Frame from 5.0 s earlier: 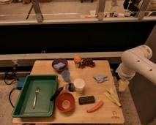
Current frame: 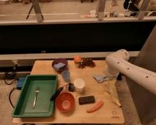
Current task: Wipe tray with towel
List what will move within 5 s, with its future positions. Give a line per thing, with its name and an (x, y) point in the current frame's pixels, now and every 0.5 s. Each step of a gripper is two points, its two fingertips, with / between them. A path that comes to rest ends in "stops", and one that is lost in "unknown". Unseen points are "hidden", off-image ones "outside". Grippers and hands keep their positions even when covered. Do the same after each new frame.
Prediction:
robot's right gripper: (110, 88)/(103, 74) (109, 89)/(101, 74) (108, 89)/(101, 75) (108, 89)/(100, 75) (107, 89)/(100, 75) (106, 90)/(99, 76) (105, 90)/(98, 76) (105, 90)/(98, 77) (104, 90)/(97, 77) (103, 91)/(96, 78) (102, 91)/(95, 78)

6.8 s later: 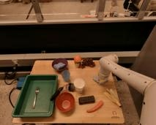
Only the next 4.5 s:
blue towel: (100, 80) (100, 83) (101, 84) (101, 84) (101, 84) (101, 84) (101, 84) (101, 83) (101, 81) (100, 79)
robot's right gripper: (100, 85)/(97, 78) (99, 81)/(99, 80) (101, 82)/(99, 76) (103, 86)/(96, 74) (103, 87)/(97, 74) (104, 90)/(98, 77) (103, 89)/(99, 82) (102, 86)/(101, 85) (103, 84)/(102, 83) (101, 82)/(101, 81)

